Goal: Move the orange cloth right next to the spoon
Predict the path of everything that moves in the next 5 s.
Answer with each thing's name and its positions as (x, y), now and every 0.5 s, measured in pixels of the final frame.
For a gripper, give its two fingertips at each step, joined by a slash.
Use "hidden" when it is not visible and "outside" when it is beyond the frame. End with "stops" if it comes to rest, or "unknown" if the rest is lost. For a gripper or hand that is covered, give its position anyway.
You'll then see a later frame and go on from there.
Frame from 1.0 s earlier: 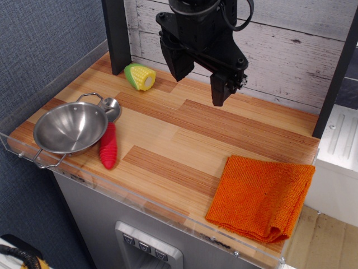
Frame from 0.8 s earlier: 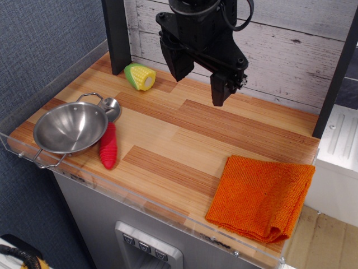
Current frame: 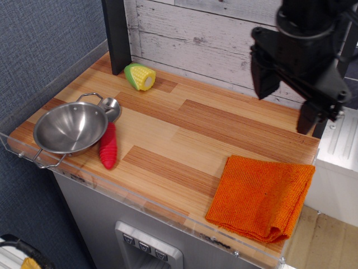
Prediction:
orange cloth: (260, 197) (260, 197) (260, 197) (260, 197) (260, 197) (261, 199) (262, 200) (251, 188) (230, 166) (189, 143) (164, 128)
black robot gripper: (263, 97)/(303, 132) (240, 112)/(279, 147) (225, 123)/(266, 157) (219, 142)/(255, 177) (213, 161)/(244, 196) (223, 176)/(254, 211) (232, 190)/(263, 225) (223, 183)/(252, 215) (201, 163)/(228, 189) (162, 142)/(189, 163) (138, 129)/(163, 147)

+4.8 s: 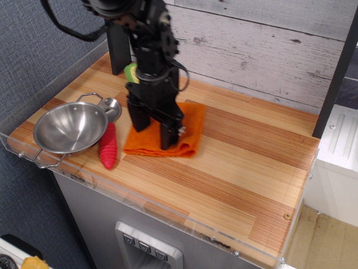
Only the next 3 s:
black robot gripper: (139, 129)/(165, 148) (135, 128)/(160, 146) (135, 106)/(162, 126) (143, 84)/(173, 108) (150, 61)/(184, 89) (154, 52)/(189, 82) (154, 53)/(190, 83)

